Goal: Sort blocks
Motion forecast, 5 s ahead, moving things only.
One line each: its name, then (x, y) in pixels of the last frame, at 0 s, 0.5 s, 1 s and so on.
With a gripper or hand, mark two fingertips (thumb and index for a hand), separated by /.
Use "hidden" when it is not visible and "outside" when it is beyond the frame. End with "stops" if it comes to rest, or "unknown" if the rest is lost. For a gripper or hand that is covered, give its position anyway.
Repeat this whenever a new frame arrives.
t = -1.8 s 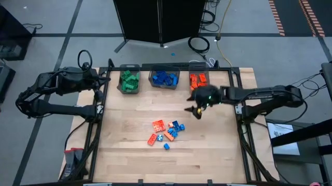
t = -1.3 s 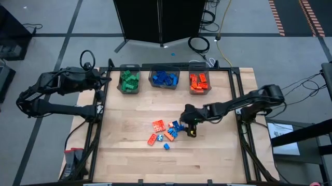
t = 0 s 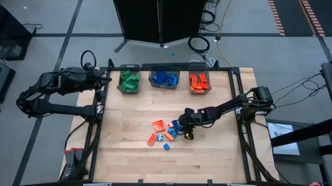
small blue block: (181, 128) (176, 106) (172, 83) (172, 73) (171, 75) (171, 77) stops
robot's right gripper: (181, 130)/(181, 126) (178, 124)/(179, 120) (166, 89)/(167, 85) (171, 70)/(173, 67) (169, 80)/(171, 77) (168, 81)/(172, 77) (162, 77)/(164, 71) (173, 113)/(172, 106) (176, 129)/(173, 120) (178, 131)/(174, 120) (175, 132)/(172, 120)

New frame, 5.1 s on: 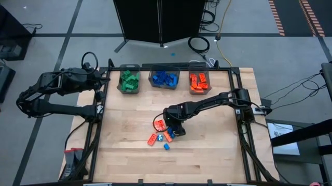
human hand: outside outside outside outside (182, 184)/(184, 179) (184, 182)/(187, 174) (186, 180)/(188, 170) (187, 179)/(189, 169) outside outside outside
robot's left gripper: (110, 80)/(110, 80) (110, 80)/(110, 80) (110, 80)/(110, 80) (110, 80)/(110, 80) (110, 80)/(110, 80) (110, 80)/(110, 80) (114, 84)/(114, 84) stops
robot's right gripper: (175, 132)/(172, 120) (175, 129)/(174, 121) (174, 125)/(172, 116) (169, 106)/(167, 97) (166, 71)/(167, 62) (168, 77)/(169, 69) (172, 81)/(173, 73) (173, 81)/(174, 72) (175, 83)/(176, 73) (166, 100)/(164, 89) (159, 120)/(155, 108)

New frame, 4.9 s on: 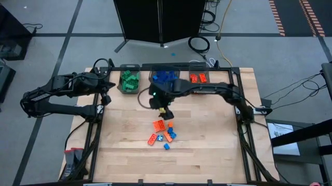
long orange block: (156, 127) (156, 127) (156, 127) (156, 127) (156, 127) (155, 122) (159, 103) (174, 77) (186, 62) hidden hidden
robot's right gripper: (159, 116)/(154, 104) (160, 130)/(155, 120) (157, 130)/(154, 119) (155, 132)/(153, 121) (157, 132)/(155, 122) (157, 130)/(155, 122) (155, 111)/(154, 101) (172, 81)/(172, 72) (191, 68)/(193, 60) (197, 78)/(199, 71) (198, 82)/(201, 75)

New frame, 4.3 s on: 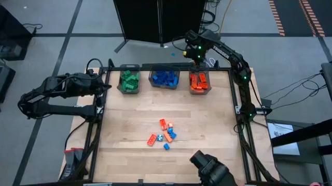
long orange block: (163, 125) (163, 125) (163, 125) (163, 125) (163, 125) (163, 125) hidden hidden hidden (196, 73) (196, 73)
small orange block: (171, 125) (171, 125) (171, 125) (171, 125) (171, 125) (171, 125) (201, 127) (220, 127) (233, 128) stops
robot's right gripper: (193, 72)/(196, 66) (198, 79)/(201, 72) (199, 85)/(203, 76) (185, 77)/(189, 66) (163, 104)/(170, 94) (159, 124)/(168, 117) (162, 126)/(167, 121) (162, 117)/(164, 114) (186, 78)/(189, 75) (197, 75)/(201, 73) (191, 75)/(198, 72)

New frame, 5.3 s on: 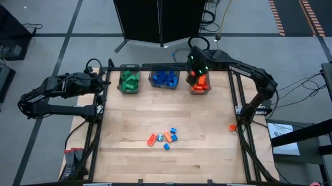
long orange block: (202, 79) (202, 79) (202, 79) (202, 79) (202, 79) (202, 79) (202, 79) (202, 79) (202, 79) hidden (215, 78)
long orange block: (196, 73) (196, 73) (196, 73) (196, 73) (196, 73) (196, 73) (196, 73) (196, 73) (196, 73) hidden (222, 79)
gray bin of orange blocks: (199, 81) (199, 81) (199, 81) (199, 81) (199, 81) (199, 81) (199, 81) (199, 81) (199, 81) (200, 80) (213, 78)
robot's right gripper: (188, 79)/(194, 72) (219, 112)/(224, 103) (231, 125)/(235, 116) (229, 129)/(232, 119) (234, 130)/(233, 121) (232, 133)/(231, 123) (236, 132)/(236, 126) (235, 130)/(235, 127) (209, 122)/(210, 118) (189, 91)/(191, 88) (190, 76)/(192, 74)

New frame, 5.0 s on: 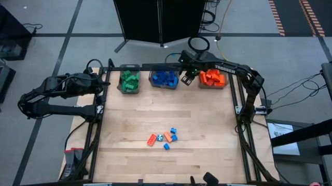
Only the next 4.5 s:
robot's right gripper: (190, 76)/(192, 74) (202, 73)/(205, 71) (204, 78)/(209, 75) (204, 74)/(211, 70) (175, 86)/(177, 82) (172, 122)/(173, 117) (171, 136)/(173, 131) (171, 133)/(172, 128) (172, 129)/(174, 124) (170, 129)/(172, 124)

